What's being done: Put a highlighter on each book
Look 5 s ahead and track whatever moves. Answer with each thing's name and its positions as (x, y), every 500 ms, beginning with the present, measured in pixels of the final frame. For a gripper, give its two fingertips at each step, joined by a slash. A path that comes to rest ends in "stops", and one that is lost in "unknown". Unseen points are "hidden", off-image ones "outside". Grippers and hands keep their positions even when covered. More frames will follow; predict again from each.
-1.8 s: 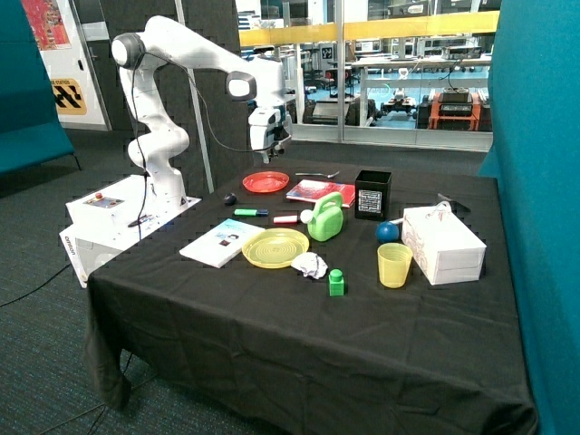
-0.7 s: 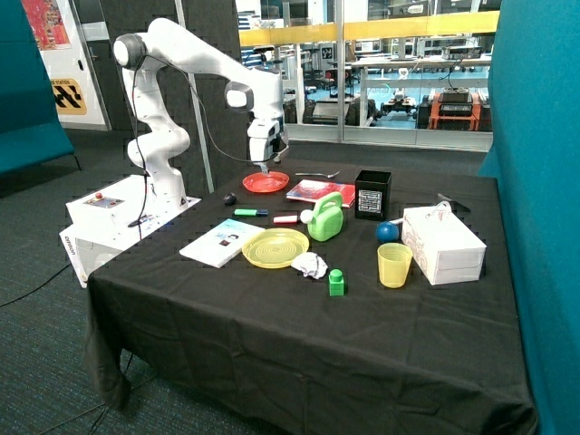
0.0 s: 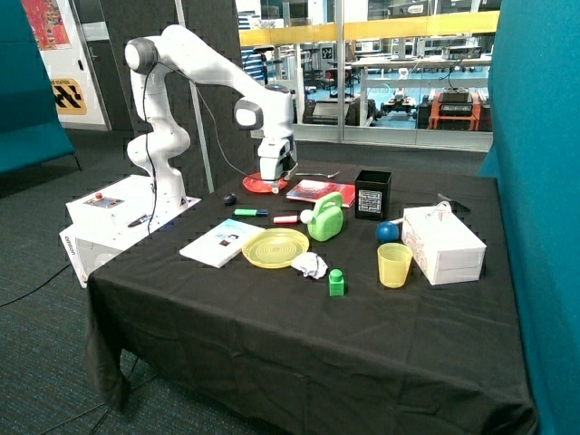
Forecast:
gripper: (279, 191)/(286, 184) (289, 196)/(290, 194) (294, 201)/(295, 197) (294, 205)/(296, 199) (293, 211)/(296, 204) (295, 218)/(297, 212) (296, 222)/(298, 215) (295, 223)/(298, 217) (293, 223)/(295, 217) stops

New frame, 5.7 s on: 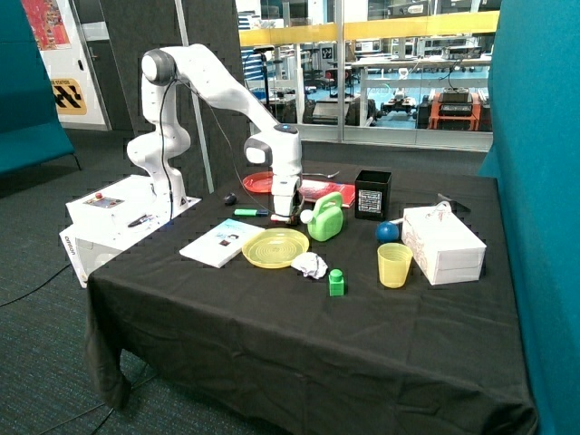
pink highlighter: (285, 218) (280, 210) (275, 202) (269, 194) (256, 201) (243, 207) (229, 214) (232, 220) (235, 222) (234, 226) (231, 233)
gripper: (289, 223)/(291, 219) (293, 212)/(294, 208) (289, 203)/(291, 200) (273, 199)/(275, 196) (256, 201)/(260, 197) (245, 208)/(250, 205) (234, 219)/(239, 215) (230, 227)/(236, 223) (232, 228)/(238, 224) (232, 228)/(239, 224) (230, 227)/(244, 218)

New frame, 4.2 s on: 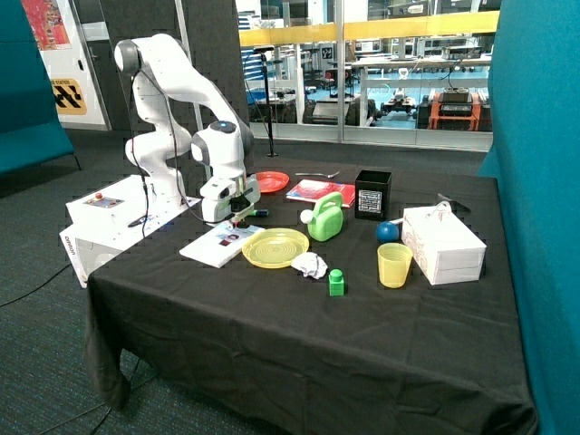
pink highlighter: (236, 222) (232, 229) (229, 235) stops
gripper: (233, 228)/(239, 224) (230, 229)/(241, 222) (234, 222)/(247, 213) (245, 213)/(257, 203) (256, 207)/(264, 198) (260, 205)/(265, 197) (254, 208)/(260, 200) (250, 212)/(256, 204) (250, 214)/(256, 206) stops

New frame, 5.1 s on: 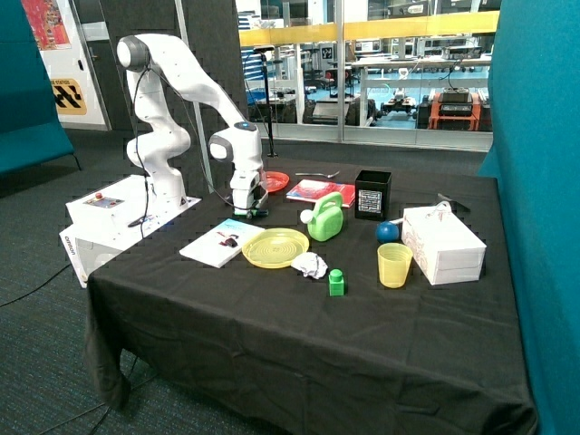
green highlighter: (251, 213) (251, 213) (251, 213) (250, 212) (254, 205) (267, 197) (281, 189) (295, 182) (306, 181) (316, 182) (319, 185)
gripper: (251, 217)/(257, 210) (252, 217)/(255, 212) (252, 216)/(255, 213) (251, 215)/(253, 212) (254, 208)/(257, 205) (268, 198)/(270, 196) (284, 190)/(285, 187) (299, 184)/(299, 182) (311, 183)/(311, 181) (320, 185)/(319, 182) (323, 188)/(323, 186)

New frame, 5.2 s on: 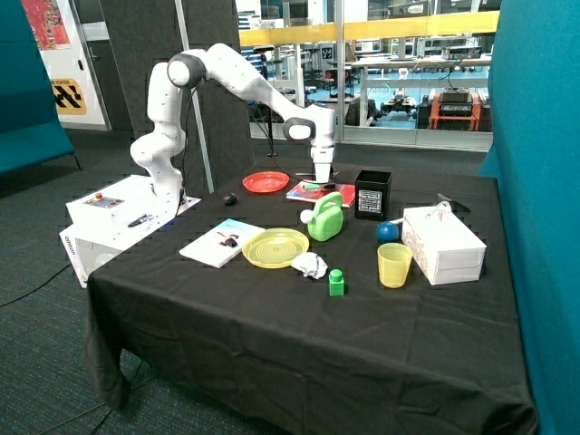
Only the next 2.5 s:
gripper: (324, 189)/(324, 187) (324, 192)/(324, 185) (324, 189)/(323, 182) (321, 181)/(320, 174) (313, 174)/(313, 167) (304, 173)/(305, 168)

